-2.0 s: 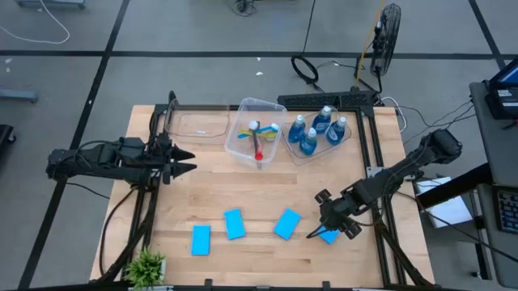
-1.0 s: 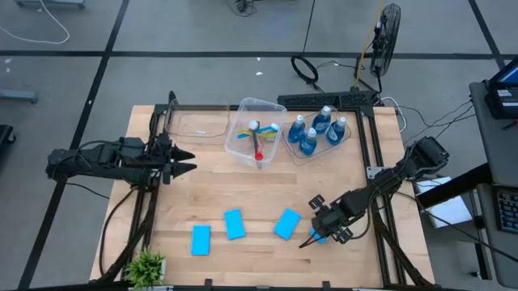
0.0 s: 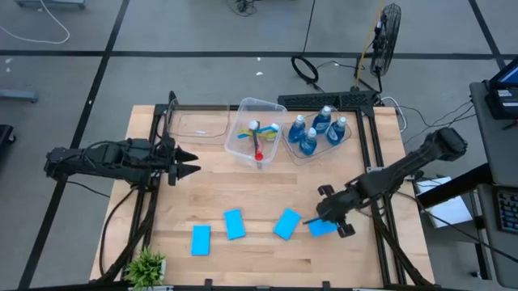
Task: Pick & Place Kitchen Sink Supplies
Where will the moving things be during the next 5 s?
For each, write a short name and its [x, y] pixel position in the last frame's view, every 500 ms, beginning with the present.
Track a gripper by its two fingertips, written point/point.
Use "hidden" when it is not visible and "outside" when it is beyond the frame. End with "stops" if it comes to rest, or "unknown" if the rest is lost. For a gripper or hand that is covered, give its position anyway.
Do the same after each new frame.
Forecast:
blue sponge: [323, 227] [299, 224] [299, 210] [291, 188] [262, 164] [242, 146] [237, 135] [238, 133] [237, 135] stops
robot's left gripper: [200, 159]/[202, 168] [200, 158]/[202, 169] [200, 158]/[202, 170] [202, 155]/[202, 167] [208, 152]/[208, 164] [216, 150]/[216, 164] [223, 138]/[226, 153] [228, 133]/[235, 147] [229, 132]/[236, 146] [229, 132]/[235, 145] [234, 141]/[234, 142]
robot's right gripper: [324, 220]/[324, 220] [301, 223]/[301, 223] [295, 208]/[295, 208] [287, 187]/[287, 187] [261, 163]/[261, 163] [246, 140]/[246, 140] [243, 134]/[243, 134] [244, 132]/[244, 132] [242, 134]/[242, 134] stops

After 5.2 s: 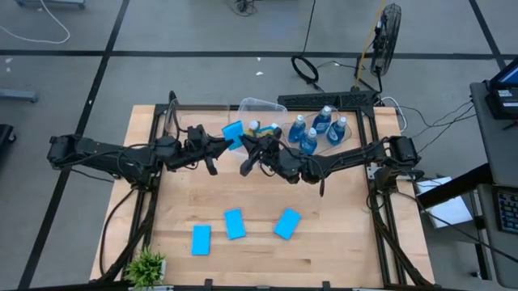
blue sponge: [234, 135] [220, 127] [198, 118] [196, 114] [208, 114] [214, 111] [215, 113] [216, 117] [217, 120] [220, 124] [221, 124]
robot's left gripper: [234, 139]/[234, 140] [220, 132]/[221, 132] [194, 120]/[194, 121] [193, 120]/[194, 120] [206, 118]/[206, 118] [213, 114]/[213, 114] [212, 118]/[213, 118] [214, 121]/[214, 121] [213, 121]/[215, 121] [208, 117]/[216, 118] [207, 111]/[215, 113]

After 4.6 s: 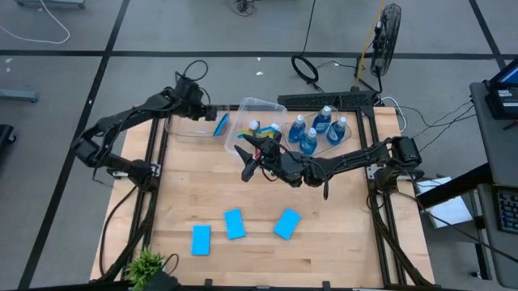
robot's left gripper: [207, 115]/[216, 116] [207, 113]/[213, 116] [207, 141]/[211, 146] [207, 164]/[211, 167] [207, 197]/[213, 198] [203, 220]/[209, 220] [197, 231]/[205, 232] [194, 227]/[207, 229] [188, 235]/[203, 236] [186, 232]/[198, 233] [191, 234]/[201, 235]
robot's right gripper: [236, 144]/[244, 136] [236, 145]/[244, 136] [239, 148]/[247, 138] [256, 151]/[263, 142] [282, 151]/[288, 142] [291, 162]/[294, 152] [306, 176]/[305, 166] [315, 175]/[314, 166] stops

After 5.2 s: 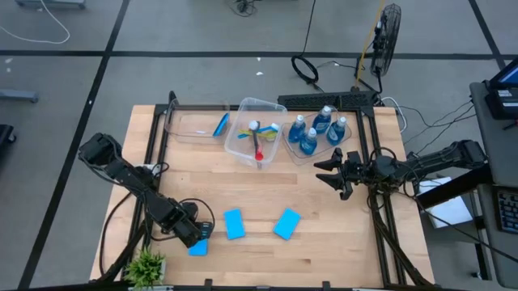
blue sponge: [198, 241] [205, 238] [198, 230] [203, 218] [211, 210] [212, 210] [200, 209] [218, 200] [225, 172] [214, 131] [208, 104]
robot's left gripper: [192, 233]/[197, 234] [197, 229]/[198, 229] [194, 226]/[194, 226] [200, 213]/[200, 213] [212, 202]/[212, 202] [216, 201]/[216, 201] [197, 199]/[197, 199] [218, 191]/[218, 191] [224, 169]/[224, 169] [209, 122]/[209, 122] [206, 96]/[206, 96]
robot's right gripper: [316, 174]/[314, 165] [316, 174]/[314, 165] [316, 174]/[314, 165] [316, 174]/[314, 165] [316, 174]/[314, 165] [316, 174]/[314, 165] [316, 174]/[314, 165] [316, 174]/[314, 165] [316, 174]/[314, 165] [316, 164]/[316, 156] [316, 163]/[316, 155]

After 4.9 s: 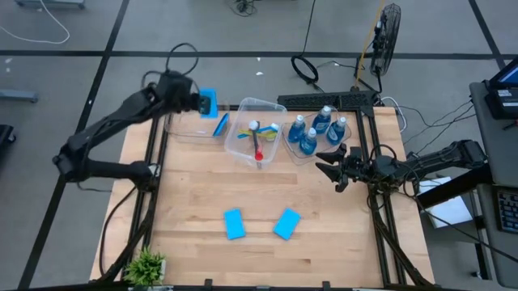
blue sponge: [208, 103] [206, 105] [207, 110] [209, 116] [211, 121] stops
robot's left gripper: [203, 98]/[203, 98] [205, 101]/[205, 101] [198, 105]/[198, 105] [203, 112]/[203, 112] [209, 117]/[209, 117] [207, 116]/[210, 117] [200, 107]/[210, 109] [199, 113]/[208, 114] [204, 152]/[212, 153] [208, 183]/[217, 184] [212, 203]/[221, 206]
robot's right gripper: [316, 163]/[316, 155] [313, 166]/[315, 157] [315, 175]/[313, 164] [325, 168]/[322, 157] stops

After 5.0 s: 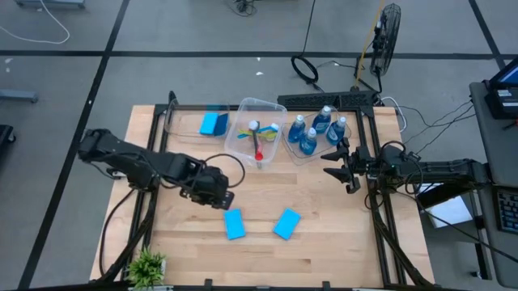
blue sponge: [235, 224] [235, 224] [235, 224] [235, 225] [236, 226] [237, 227] [239, 227] [243, 226] [254, 225] [261, 222] [269, 218]
robot's left gripper: [212, 203]/[221, 206] [216, 213]/[229, 217] [216, 216]/[231, 220] [215, 219]/[229, 223] [224, 226]/[237, 229] [232, 226]/[233, 226] [233, 225]/[233, 226] [235, 221]/[235, 221] [254, 224]/[254, 224] [261, 228]/[261, 228] [268, 215]/[268, 215]

